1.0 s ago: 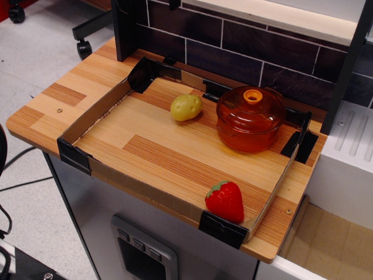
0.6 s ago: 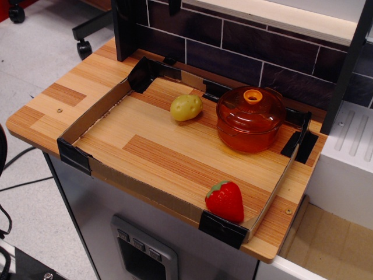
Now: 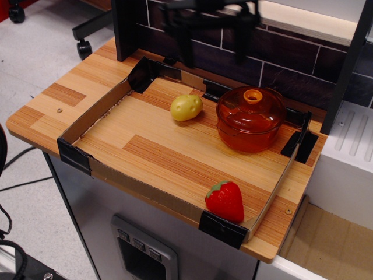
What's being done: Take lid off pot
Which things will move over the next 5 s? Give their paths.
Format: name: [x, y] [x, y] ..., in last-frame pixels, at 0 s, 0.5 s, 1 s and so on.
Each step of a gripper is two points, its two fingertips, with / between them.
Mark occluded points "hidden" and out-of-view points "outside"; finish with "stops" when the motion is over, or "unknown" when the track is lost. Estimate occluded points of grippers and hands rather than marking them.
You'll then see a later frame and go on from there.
transparent orange pot lid: [251, 108] [251, 108] [251, 108] [251, 108] [254, 110] [254, 102] [235, 67] [194, 94] [172, 129] [165, 147] [167, 164]
black robot gripper: [189, 66]/[240, 62] [223, 83]/[272, 77] [231, 96]/[278, 91] [234, 107]/[279, 102] [245, 108]/[270, 106] [244, 99]/[269, 97] [221, 62]/[248, 59] [179, 91]/[206, 89] [157, 128]/[182, 127] [149, 144]/[176, 144] [147, 153]/[181, 155]

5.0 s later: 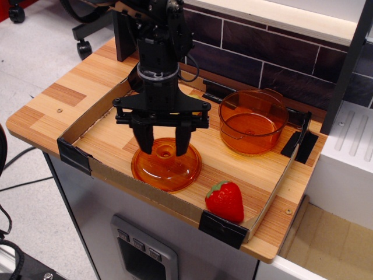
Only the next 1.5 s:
black robot gripper: [147, 153]/[181, 155] [137, 129]/[187, 129] [120, 87]/[173, 83] [120, 87]/[173, 83]

